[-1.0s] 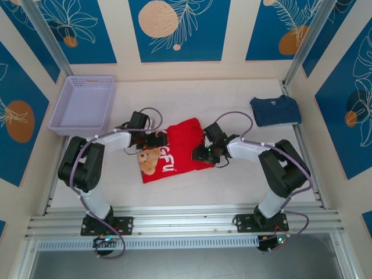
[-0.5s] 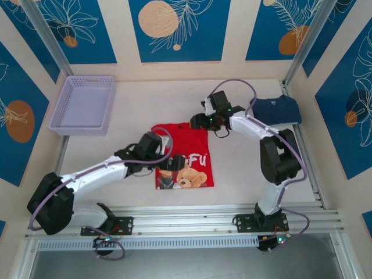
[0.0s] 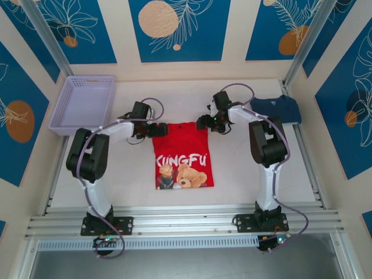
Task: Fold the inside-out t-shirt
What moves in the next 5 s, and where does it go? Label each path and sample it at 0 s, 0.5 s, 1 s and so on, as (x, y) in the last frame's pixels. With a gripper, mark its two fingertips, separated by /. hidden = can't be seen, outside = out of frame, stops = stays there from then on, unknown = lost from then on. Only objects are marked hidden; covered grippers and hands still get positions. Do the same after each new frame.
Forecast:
red t-shirt: (183, 156) (183, 156) (183, 131) (183, 107) (184, 96) (189, 144) (190, 142) (192, 140) (193, 138) (194, 136) (195, 134)
robot's left gripper: (149, 134)/(166, 132) (161, 134)/(169, 133) (169, 133)/(170, 133) (169, 93)/(170, 93) (166, 104)/(166, 104) (171, 139)/(171, 139) (177, 132)/(178, 132) (164, 127)/(176, 127) (161, 128)/(173, 128) (161, 132)/(171, 132) (144, 123)/(157, 123)
robot's right gripper: (198, 128)/(211, 130) (190, 133)/(197, 134) (193, 131)/(194, 131) (198, 94)/(199, 94) (198, 97)/(199, 97) (203, 137)/(204, 137) (208, 134)/(211, 135) (211, 127)/(223, 129) (207, 136)/(220, 140) (203, 139)/(209, 141) (212, 131)/(214, 132)

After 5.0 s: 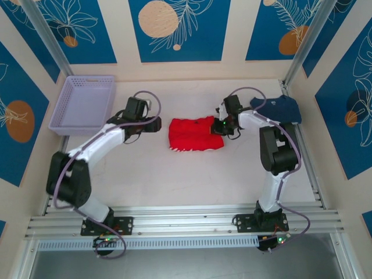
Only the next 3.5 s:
red t-shirt: (195, 134) (238, 103) (258, 100) (269, 104) (274, 108) (277, 111) stops
robot's left gripper: (144, 123)/(157, 123) (137, 129)/(151, 128) (140, 134)/(154, 134) (150, 134)/(163, 134) (153, 135)/(167, 135) (119, 132)/(141, 131) (107, 140)/(128, 141) (108, 135)/(128, 135)
robot's right gripper: (212, 132)/(213, 132) (244, 94)/(245, 93) (266, 91)/(268, 90) (286, 92)/(288, 91) (287, 97)/(302, 93) (233, 120)/(255, 118) (231, 135)/(251, 134) (237, 130)/(256, 130)

